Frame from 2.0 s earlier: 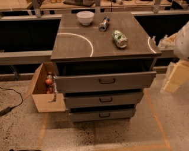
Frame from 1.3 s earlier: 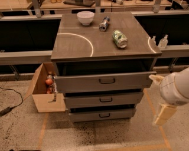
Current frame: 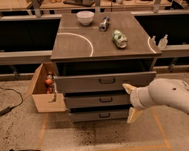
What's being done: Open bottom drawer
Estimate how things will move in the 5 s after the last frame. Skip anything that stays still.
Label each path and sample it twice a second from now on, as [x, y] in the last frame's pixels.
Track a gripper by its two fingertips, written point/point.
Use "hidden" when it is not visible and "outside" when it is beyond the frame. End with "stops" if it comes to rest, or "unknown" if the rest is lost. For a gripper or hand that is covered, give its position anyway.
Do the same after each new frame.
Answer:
robot gripper with yellow fingers: [123, 85]/[128, 122] [122, 91]/[127, 127] [121, 97]/[125, 131] [118, 104]/[122, 135] [115, 109]/[118, 139] [113, 112]/[116, 141] [113, 112]/[116, 141] [113, 113]/[116, 140] [112, 112]/[115, 138] [110, 110]/[114, 134] [110, 108]/[113, 131]

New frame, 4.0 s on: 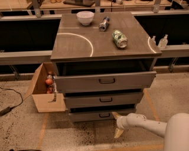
grey bottom drawer with black handle: [102, 114] [102, 114] [102, 114] [102, 114] [102, 114] [102, 114] [103, 115] [103, 117] [103, 118] stops
robot gripper with yellow fingers: [112, 112]/[115, 138] [110, 110]/[114, 134] [110, 108]/[113, 131] [109, 106]/[113, 129] [109, 108]/[112, 126] [108, 110]/[110, 122] [109, 113]/[110, 122] [110, 114]/[112, 125] [111, 111]/[113, 127] [112, 110]/[113, 126] [112, 114]/[112, 119]

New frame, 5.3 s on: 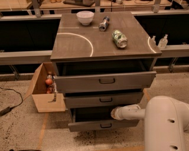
grey bottom drawer with black handle: [103, 119] [103, 119] [103, 119] [103, 119] [103, 120] [104, 121] [104, 123] [104, 124] [104, 126] [105, 127] [105, 129]
robot gripper with yellow fingers: [111, 113]/[112, 115] [111, 113]/[111, 114] [113, 113]/[113, 115] [112, 115]/[112, 117] [111, 117]/[111, 119] [111, 120]/[111, 122] [111, 125]/[111, 127] [109, 127]/[110, 129] [108, 131]/[109, 133] [107, 134]/[108, 136] [107, 136]/[108, 138]

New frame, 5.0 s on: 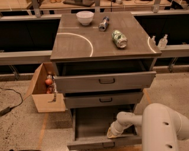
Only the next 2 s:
robot gripper with yellow fingers: [107, 136]/[108, 138] [107, 137]/[108, 139] [107, 141]/[109, 143] [108, 144]/[109, 146] [109, 143]/[110, 145]

